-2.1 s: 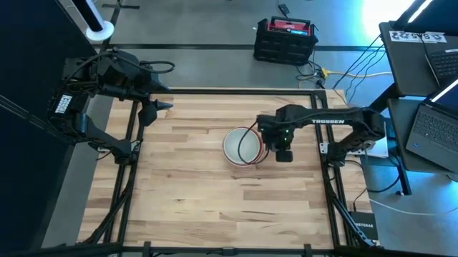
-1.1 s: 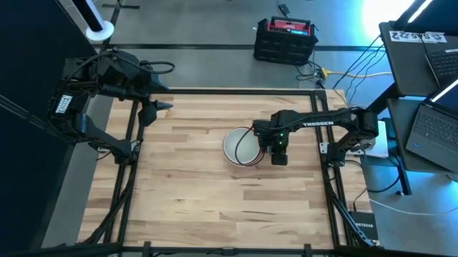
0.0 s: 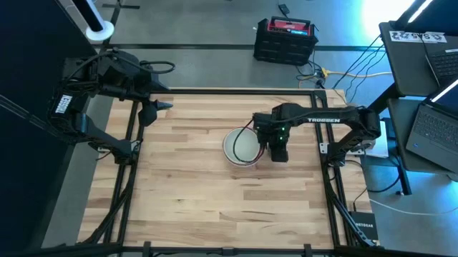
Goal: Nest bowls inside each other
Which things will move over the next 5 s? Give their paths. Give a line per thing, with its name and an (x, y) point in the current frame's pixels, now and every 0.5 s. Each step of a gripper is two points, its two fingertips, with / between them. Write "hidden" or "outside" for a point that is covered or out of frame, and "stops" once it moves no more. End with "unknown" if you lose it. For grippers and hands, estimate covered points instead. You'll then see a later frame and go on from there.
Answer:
robot's left gripper: (169, 91)/(172, 105) (169, 91)/(171, 105) (146, 85)/(148, 100) (136, 83)/(138, 98) (137, 85)/(139, 99) (137, 85)/(138, 100) (133, 87)/(135, 100) stops
robot's right gripper: (276, 151)/(276, 149) (257, 137)/(257, 136) (281, 115)/(281, 115) (332, 112)/(332, 112) (310, 115)/(310, 115) (297, 120)/(297, 120) (286, 131)/(286, 131) (283, 140)/(283, 140) (284, 138)/(284, 138) stops

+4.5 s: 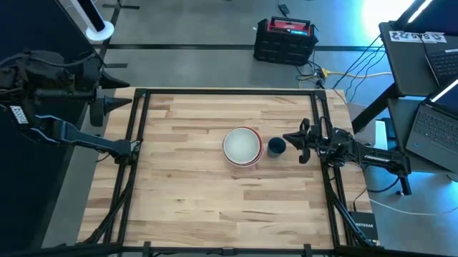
robot's left gripper: (132, 87)/(134, 100) (132, 86)/(134, 100) (132, 86)/(134, 100) (131, 85)/(133, 99) (88, 87)/(86, 104) (83, 99)/(80, 115) (130, 113)/(128, 127) (159, 122)/(157, 135) (171, 128)/(170, 140) (176, 130)/(176, 141) (176, 130)/(177, 140)
robot's right gripper: (283, 136)/(283, 136) (283, 136)/(283, 136) (283, 136)/(283, 136) (283, 145)/(283, 145) stops

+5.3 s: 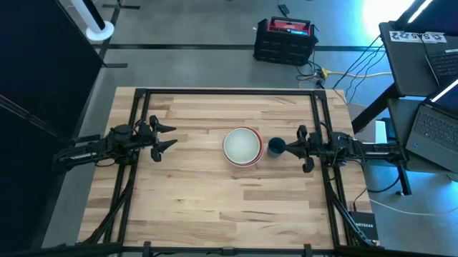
robot's left gripper: (176, 131)/(177, 141) (177, 139)/(177, 151) (178, 142)/(176, 153) stops

